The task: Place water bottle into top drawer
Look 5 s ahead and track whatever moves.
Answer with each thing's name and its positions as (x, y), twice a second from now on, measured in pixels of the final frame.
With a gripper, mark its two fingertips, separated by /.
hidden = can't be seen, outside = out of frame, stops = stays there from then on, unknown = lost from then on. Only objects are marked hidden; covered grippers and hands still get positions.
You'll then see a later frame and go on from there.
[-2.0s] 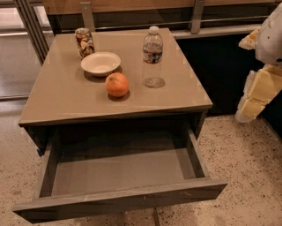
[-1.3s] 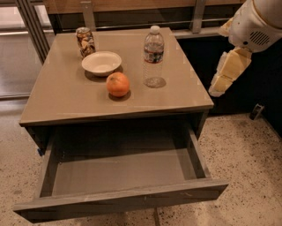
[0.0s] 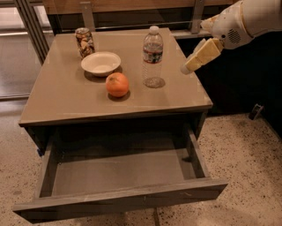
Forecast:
robot gripper with yellow fingers: (183, 71)/(202, 24) (172, 64)/(193, 22) (163, 61)/(185, 20) (157, 61)/(178, 20) (152, 62)/(171, 20) (146, 61)/(162, 21) (141, 65)/(152, 28) (140, 59)/(148, 37) (140, 56)/(147, 41) (140, 55)/(146, 41) (142, 53)/(148, 37)

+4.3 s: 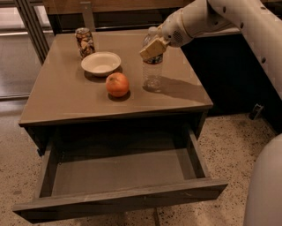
clear plastic water bottle: (153, 60) (153, 59) (154, 60) (154, 68) (154, 84) (153, 100) (150, 118) (147, 125) (145, 131) (140, 139) (139, 146)
robot gripper with yellow fingers: (141, 55)/(147, 41) (141, 53)/(147, 39) (143, 55)/(147, 37) (143, 64)/(146, 43) (141, 81)/(145, 60) (139, 99)/(143, 76) (136, 117)/(140, 96) (134, 124)/(137, 104) (132, 132)/(134, 113) (128, 140)/(129, 122) (127, 148)/(127, 130)

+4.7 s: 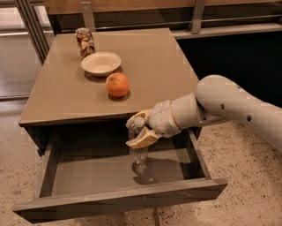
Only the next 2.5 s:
clear plastic water bottle: (139, 142) (139, 149) (138, 155) stops
robot gripper with yellow fingers: (127, 143)/(127, 125) (127, 151)/(127, 132) (127, 158)/(127, 139) stops

